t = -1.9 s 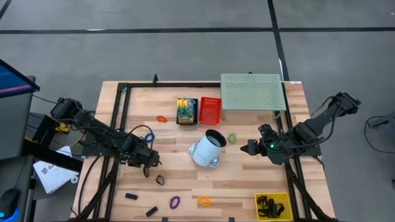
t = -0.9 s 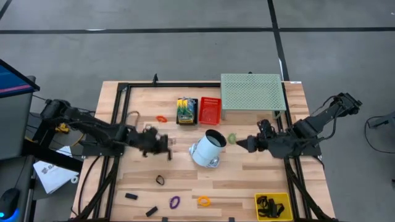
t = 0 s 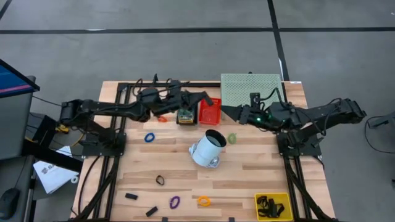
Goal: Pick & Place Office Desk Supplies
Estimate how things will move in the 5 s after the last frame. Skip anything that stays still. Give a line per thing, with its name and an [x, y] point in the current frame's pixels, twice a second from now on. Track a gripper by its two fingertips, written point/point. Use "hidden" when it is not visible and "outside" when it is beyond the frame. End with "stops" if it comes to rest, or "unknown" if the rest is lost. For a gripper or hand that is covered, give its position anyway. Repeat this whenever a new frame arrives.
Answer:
black elastic hair band: [209, 101] [215, 102] [215, 101] [214, 106] [225, 125] [242, 154] [256, 180] hidden hidden hidden hidden
robot's left gripper: [207, 93]/[207, 93] [215, 95]/[215, 95] [214, 95]/[214, 95] [214, 92]/[213, 91] [194, 66]/[193, 66] [174, 64]/[174, 64] [186, 78]/[187, 78] [189, 80]/[189, 81] [189, 80]/[189, 80] [190, 95]/[190, 95] [161, 160]/[162, 161]
robot's right gripper: [219, 106]/[221, 106] [216, 102]/[216, 102] [215, 103]/[215, 103] [215, 105]/[215, 105] [218, 124]/[218, 124] [244, 159]/[244, 159] [264, 203]/[264, 203] [277, 212]/[277, 212] [279, 209]/[282, 207] [276, 206]/[285, 201] [256, 175]/[264, 173]

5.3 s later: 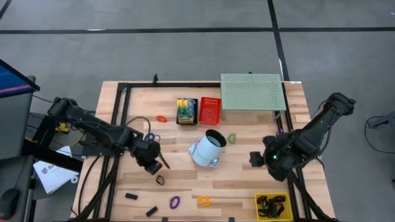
black elastic hair band: [160, 180] [160, 180] [160, 181] [168, 174] [187, 136] [205, 112] [217, 104] [219, 101] [220, 100] [220, 103] [220, 105]
robot's left gripper: [151, 170]/[154, 173] [156, 171]/[159, 173] [158, 178]/[160, 181] [165, 174]/[165, 174] [188, 134]/[188, 134] [209, 107]/[209, 107] [217, 98]/[217, 98] [220, 96]/[220, 96] [221, 96]/[221, 96] [221, 99]/[221, 99] [222, 102]/[222, 103]
robot's right gripper: [249, 160]/[257, 160] [247, 156]/[254, 156] [248, 158]/[255, 157] [247, 158]/[254, 156] [235, 137]/[240, 134] [225, 113]/[228, 112] [224, 106]/[225, 107] [220, 109]/[221, 109] [220, 108]/[221, 108] stops

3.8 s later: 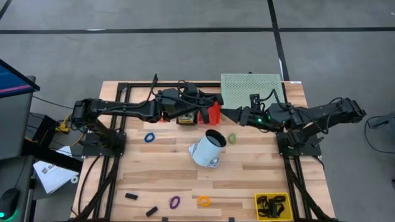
robot's left gripper: [220, 95]/[220, 95] [221, 99]/[221, 99] [221, 99]/[221, 99] [212, 117]/[213, 119] [182, 112]/[183, 115] [175, 109]/[177, 112] [180, 112]/[181, 115] [180, 112]/[181, 115] [175, 116]/[176, 118] [160, 159]/[160, 162] [136, 184]/[138, 187]
robot's right gripper: [220, 109]/[221, 110] [219, 106]/[221, 106] [220, 107]/[220, 107] [221, 105]/[221, 105] [238, 146]/[238, 146] [272, 200]/[272, 200] [279, 212]/[279, 212] [276, 210]/[282, 207] [272, 210]/[281, 205] [270, 211]/[278, 207] [267, 210]/[275, 206]

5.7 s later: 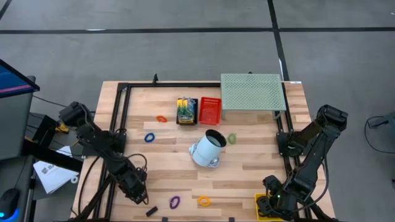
black elastic hair band: [131, 196] [150, 177] [169, 159] [196, 127] [214, 123] [229, 118] [227, 117] [228, 117] hidden hidden hidden
robot's left gripper: [129, 196]/[134, 201] [134, 196]/[135, 197] [162, 174]/[162, 174] [197, 129]/[197, 129] [227, 122]/[227, 122] [228, 120]/[228, 120] [228, 118]/[228, 119] [227, 122]/[227, 122] [209, 123]/[209, 126] [185, 92]/[186, 95] [187, 92]/[188, 95]
robot's right gripper: [266, 208]/[275, 205] [267, 207]/[275, 204] [267, 182]/[275, 179] [246, 132]/[250, 132] [238, 115]/[240, 116] [231, 114]/[233, 115] [225, 112]/[226, 112] [226, 112]/[226, 112] [239, 125]/[239, 125] [264, 180]/[264, 180] [274, 207]/[275, 206]

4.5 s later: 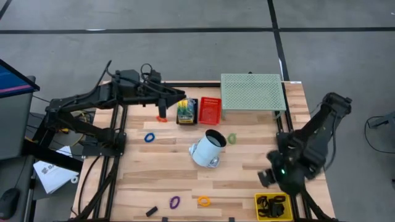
black elastic hair band: [151, 212] [151, 212] [151, 212] [151, 212] [151, 212] [151, 212] [152, 211] [155, 209] [173, 176] [199, 135] [227, 112]
robot's left gripper: [185, 92]/[186, 95] [187, 92]/[188, 95] [187, 92]/[188, 95] [169, 133]/[169, 136] [146, 187]/[146, 190] [148, 207]/[149, 210] [153, 210]/[155, 213] [156, 210]/[156, 210] [175, 186]/[175, 186] [204, 122]/[204, 122] [232, 108]/[232, 108]
robot's right gripper: [264, 180]/[264, 180] [274, 207]/[275, 206] [272, 204]/[281, 199] [256, 174]/[264, 171] [252, 152]/[259, 151] [250, 148]/[257, 147] [250, 149]/[256, 148] [250, 150]/[257, 149] [245, 141]/[250, 141] [242, 122]/[246, 119] [236, 118]/[240, 114]

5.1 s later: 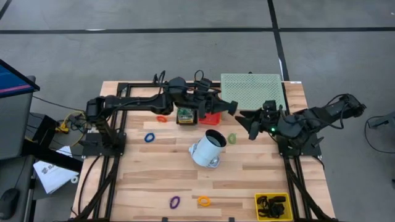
black elastic hair band: [233, 108] [232, 108] [231, 110] [234, 119] [241, 139] [247, 159] [256, 176] [266, 192] [276, 208] stops
robot's left gripper: [234, 107]/[234, 107] [235, 106]/[235, 106] [235, 107]/[235, 107] [235, 111]/[235, 111] [223, 127]/[223, 127] [192, 112]/[191, 115] [170, 96]/[170, 99] [182, 108]/[182, 112] [189, 103]/[190, 106] [196, 102]/[197, 105] [164, 137]/[167, 139]
robot's right gripper: [235, 117]/[240, 112] [230, 112]/[234, 107] [223, 115]/[225, 110] [227, 115]/[227, 114] [244, 106]/[244, 106] [248, 141]/[248, 141] [265, 200]/[265, 200] [275, 210]/[276, 210] [281, 208]/[287, 202] [276, 196]/[282, 190] [257, 155]/[261, 151]

